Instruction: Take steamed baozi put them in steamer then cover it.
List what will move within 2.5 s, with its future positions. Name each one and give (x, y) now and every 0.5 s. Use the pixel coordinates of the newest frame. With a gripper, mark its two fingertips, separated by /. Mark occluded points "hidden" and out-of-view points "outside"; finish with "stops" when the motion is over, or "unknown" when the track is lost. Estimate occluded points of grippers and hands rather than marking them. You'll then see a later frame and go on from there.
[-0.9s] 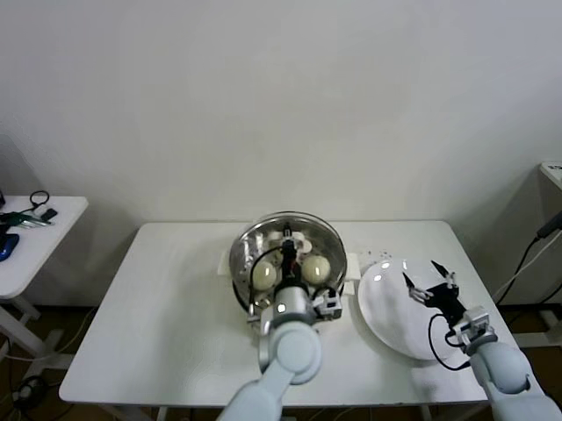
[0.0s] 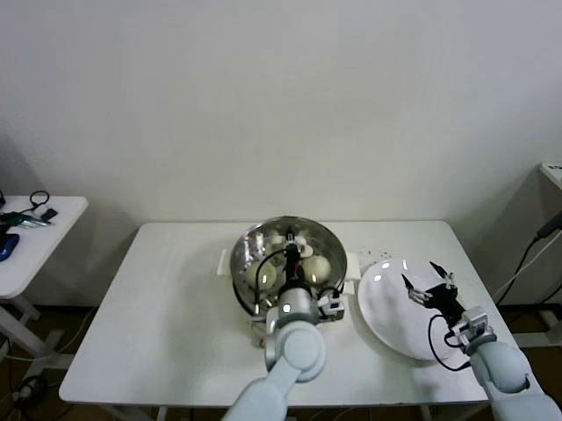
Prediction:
robot's left gripper: (289, 227)/(289, 230) (289, 228)/(289, 230) (287, 224)/(288, 240) (274, 227)/(279, 253) (224, 227)/(241, 252) (147, 252)/(185, 266)

